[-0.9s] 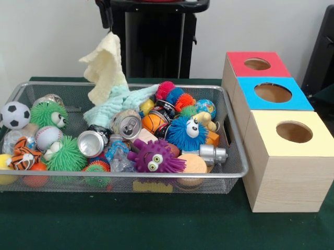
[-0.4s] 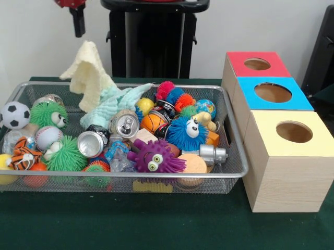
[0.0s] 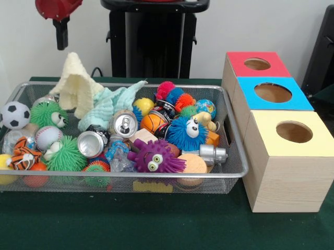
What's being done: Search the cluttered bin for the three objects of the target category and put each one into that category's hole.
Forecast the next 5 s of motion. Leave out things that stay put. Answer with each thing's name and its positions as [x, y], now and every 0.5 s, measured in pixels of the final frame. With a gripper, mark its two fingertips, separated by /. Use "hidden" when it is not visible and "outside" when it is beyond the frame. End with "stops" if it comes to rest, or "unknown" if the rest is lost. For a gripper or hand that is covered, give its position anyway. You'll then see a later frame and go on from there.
pale yellow cloth: [76, 87] [75, 91] [75, 91] [70, 89] [67, 83] [66, 82] [72, 80] [99, 75] [54, 79] [10, 90] [19, 90]
gripper: [61, 45]/[61, 45] [61, 51]/[61, 51] [62, 53]/[62, 53] [58, 47]/[58, 47] [51, 32]/[51, 32] [49, 30]/[49, 30] [51, 30]/[51, 30] [96, 23]/[96, 23] [29, 22]/[29, 22] outside outside

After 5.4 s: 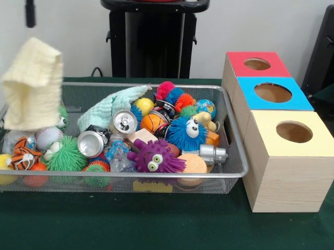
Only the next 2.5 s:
pale yellow cloth: [33, 85] [84, 68] [47, 47] [44, 23] [50, 9] [51, 4]
small soccer ball: hidden [24, 116] [16, 116] stops
gripper: [4, 28]/[4, 28] [65, 13]/[65, 13] outside outside outside outside

